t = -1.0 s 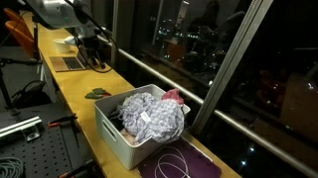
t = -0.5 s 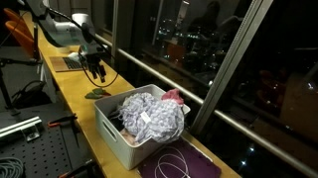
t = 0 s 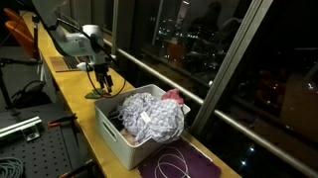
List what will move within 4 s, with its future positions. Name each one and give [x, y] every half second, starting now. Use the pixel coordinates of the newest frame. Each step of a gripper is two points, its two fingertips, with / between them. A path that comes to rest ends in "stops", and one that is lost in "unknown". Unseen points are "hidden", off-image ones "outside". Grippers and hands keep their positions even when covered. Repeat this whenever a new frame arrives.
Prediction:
red plush toy with green leaves: [98, 93] [102, 92] [106, 90] [113, 86] [123, 82] [121, 95] [119, 118] [121, 131] [121, 131]
gripper: [111, 92]/[104, 88] [111, 103]/[106, 100] [107, 99]/[106, 98] [116, 81]/[115, 81] [127, 75]/[126, 75] [126, 79]/[124, 77] [122, 78]/[118, 74] stops

